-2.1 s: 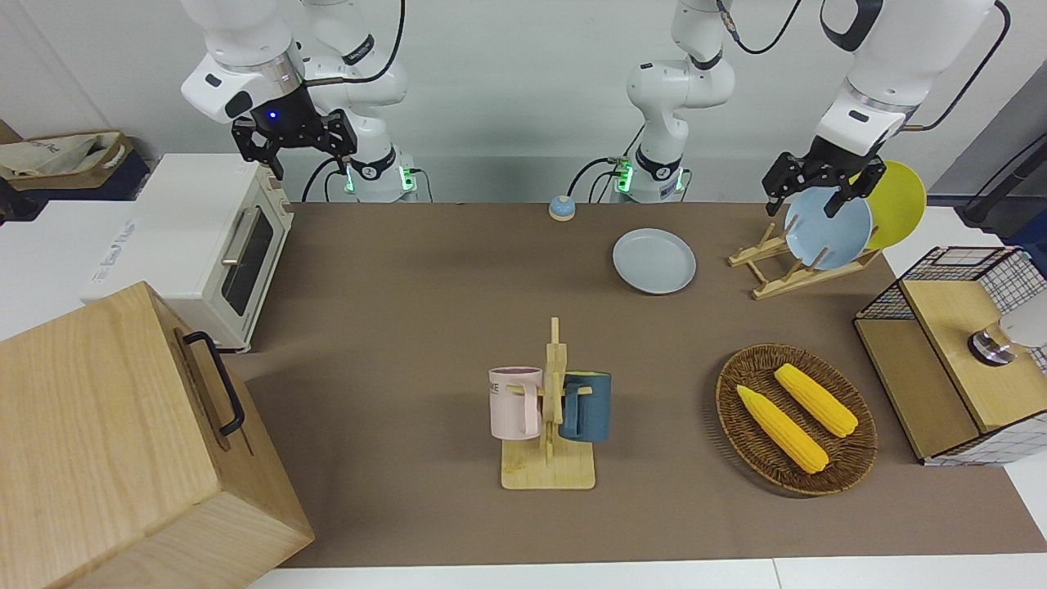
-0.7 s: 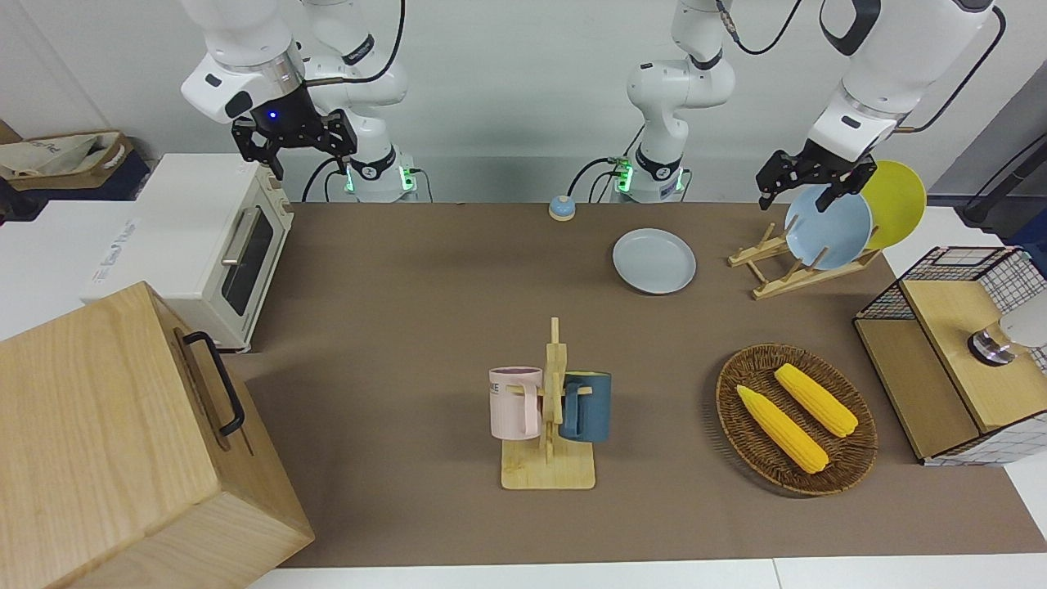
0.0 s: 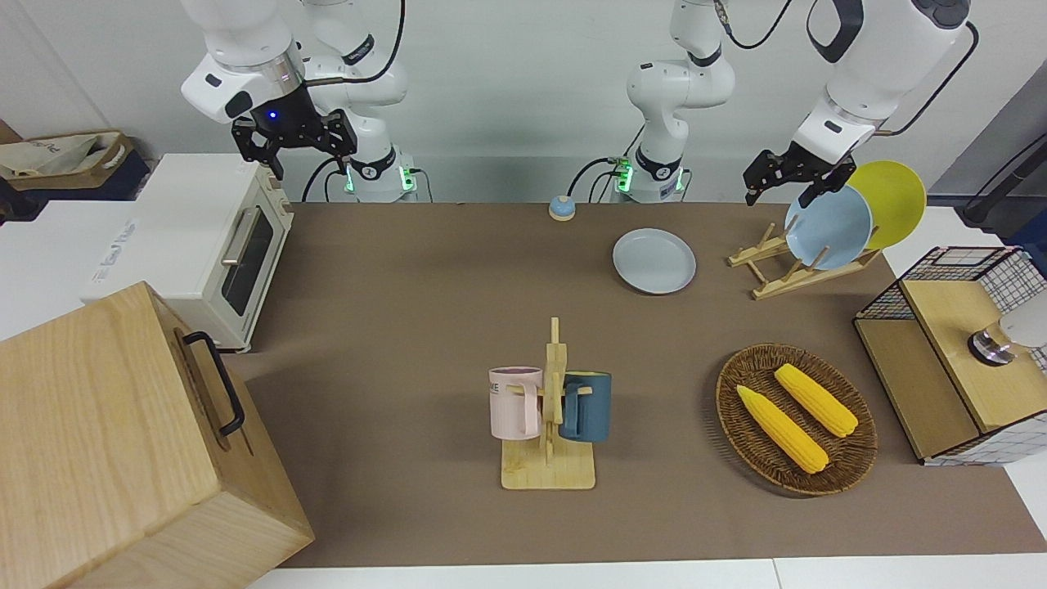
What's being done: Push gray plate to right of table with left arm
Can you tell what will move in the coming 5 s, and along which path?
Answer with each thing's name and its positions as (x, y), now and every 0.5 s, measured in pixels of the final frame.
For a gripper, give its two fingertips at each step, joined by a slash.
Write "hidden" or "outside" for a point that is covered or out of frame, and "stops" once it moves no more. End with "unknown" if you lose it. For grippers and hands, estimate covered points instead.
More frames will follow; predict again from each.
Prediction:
robot's left gripper: (751, 201)/(800, 202) (735, 212)/(781, 212) (717, 225)/(760, 225) (702, 240)/(743, 240) (695, 244)/(734, 244) (690, 247)/(729, 247) (683, 251)/(720, 252) (678, 257)/(715, 257) (676, 258)/(712, 259) (679, 262)/(686, 262) (682, 262)/(683, 262)

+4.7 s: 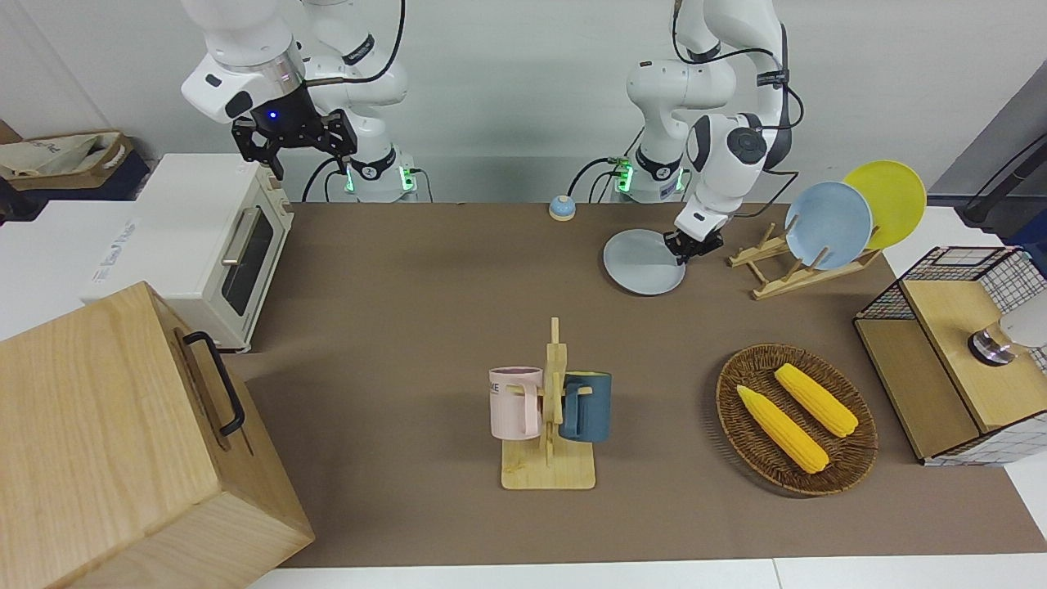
gray plate: (645, 262) (644, 262) (643, 262) (614, 266) (584, 270) (551, 273) (510, 273) (469, 273) (449, 274) stops
robot's left gripper: (682, 262)/(683, 262) (682, 262)/(683, 262) (681, 262)/(681, 262) (657, 268)/(658, 268) (625, 270)/(626, 270) (588, 270)/(588, 270) (542, 269)/(542, 269) (497, 265)/(498, 265) (488, 264)/(489, 264) stops

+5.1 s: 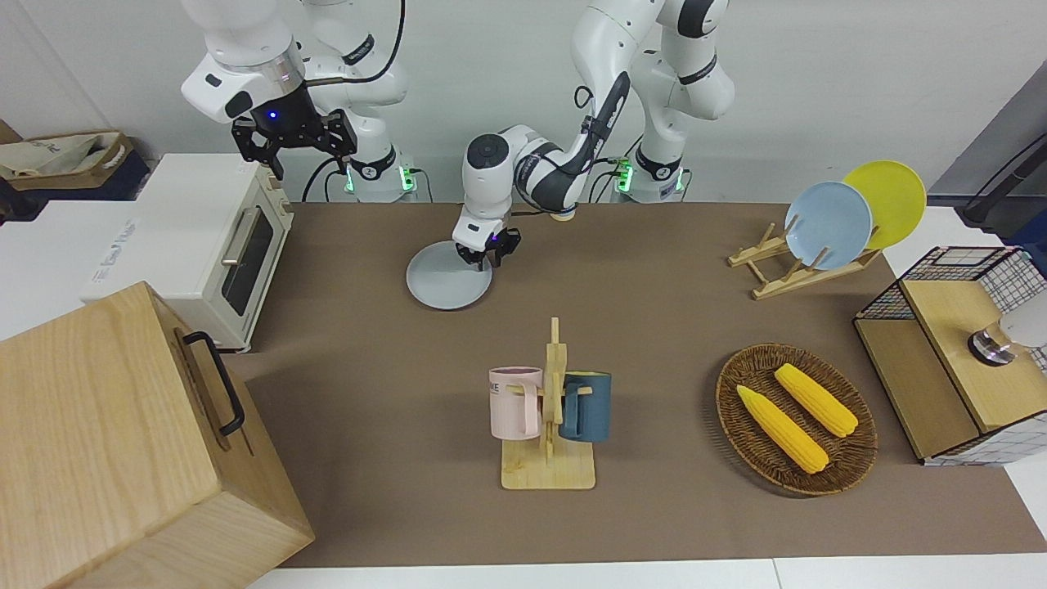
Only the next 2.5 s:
robot's left gripper: (483, 269)/(497, 265) (475, 266)/(512, 256) (501, 248)/(542, 241) (576, 232)/(620, 228) (639, 219)/(685, 218) (715, 205)/(766, 204)

